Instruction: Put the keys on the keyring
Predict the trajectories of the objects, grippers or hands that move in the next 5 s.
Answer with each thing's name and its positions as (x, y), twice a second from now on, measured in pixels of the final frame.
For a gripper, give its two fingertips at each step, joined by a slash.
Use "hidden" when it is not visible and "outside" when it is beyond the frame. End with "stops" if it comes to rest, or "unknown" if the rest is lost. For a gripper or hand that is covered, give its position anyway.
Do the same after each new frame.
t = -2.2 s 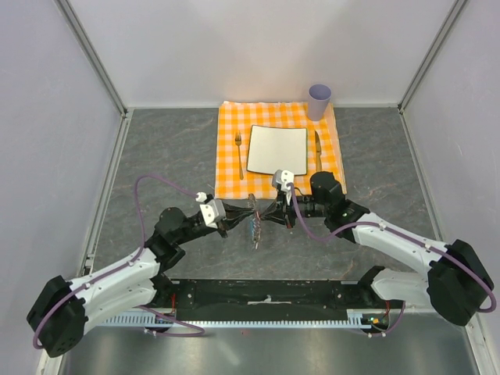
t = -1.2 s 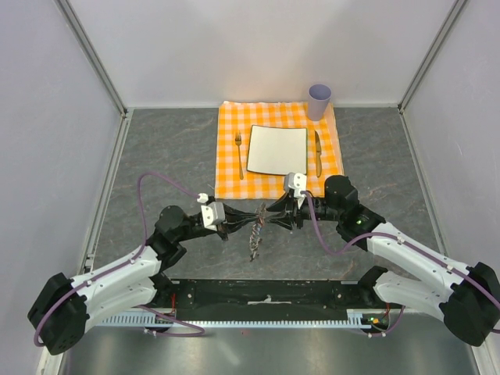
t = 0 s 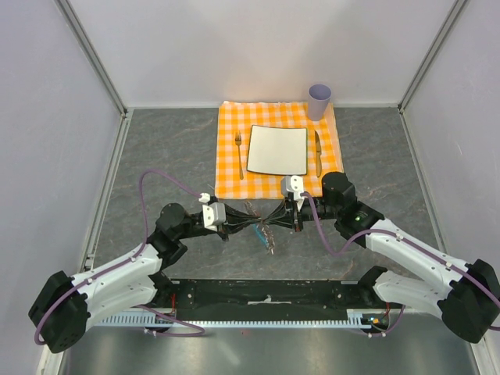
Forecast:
large metal keyring with blue handle: (260, 227) (261, 228) (260, 225) (254, 224) (258, 227) (262, 227) (261, 229) (257, 231) (264, 225) (267, 235) (270, 240)
small red key: (262, 223) (262, 220) (260, 215) (260, 217) (261, 218) (263, 220) (262, 222) (263, 226) (268, 225) (273, 230) (275, 234)
robot's left gripper: (260, 218)/(260, 218) (259, 216)/(259, 216) (257, 213)/(257, 213) (254, 211)/(254, 211) (257, 215)/(257, 215) (260, 216)/(260, 216) (261, 217)/(261, 217) (260, 218)/(260, 218) (255, 207)/(258, 217) (261, 216)/(263, 226) (266, 218)/(267, 226)

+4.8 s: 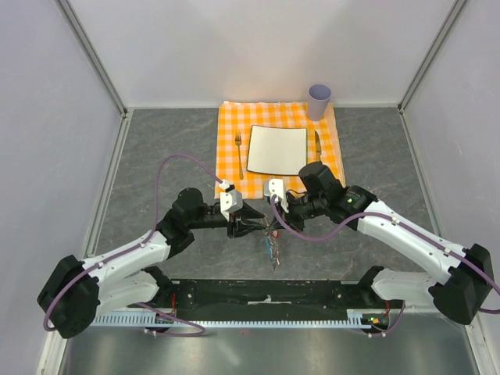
large metal keyring with blue handle: (270, 240) (270, 240) (265, 237) (262, 234) stops
small red key: (276, 234) (275, 234) (269, 231) (265, 228) (266, 227) (264, 227) (263, 224) (262, 226) stops
robot's right gripper: (271, 226)/(271, 226) (270, 227)/(270, 227) (270, 225)/(270, 222) (270, 222)/(270, 213) (267, 224)/(268, 220) (267, 223)/(267, 223) (265, 225)/(265, 225) (269, 225)/(269, 218) (267, 227)/(267, 221) (266, 226)/(266, 226) (264, 226)/(264, 226)

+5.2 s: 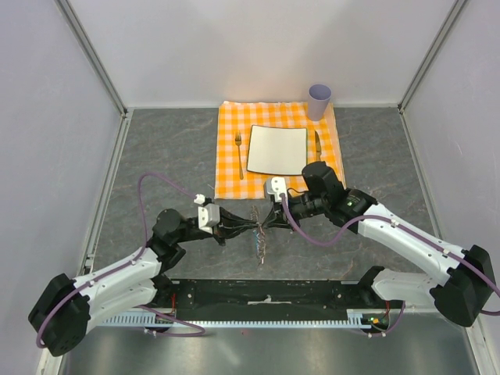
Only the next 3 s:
large metal keyring with blue handle: (259, 233) (242, 216) (228, 219) (240, 232) stops
small red key: (261, 230) (245, 211) (234, 219) (258, 236) (259, 243) stops
robot's left gripper: (257, 223)/(257, 223) (240, 203)/(240, 203) (231, 206)/(231, 206) (253, 234)/(253, 235) (221, 206)/(241, 213) (172, 184)/(198, 182) (147, 180)/(176, 177)
robot's right gripper: (263, 225)/(263, 225) (270, 215)/(273, 204) (276, 203)/(286, 188) (289, 197)/(310, 182) (320, 181)/(348, 180) (356, 167)/(385, 175) (369, 165)/(399, 174)

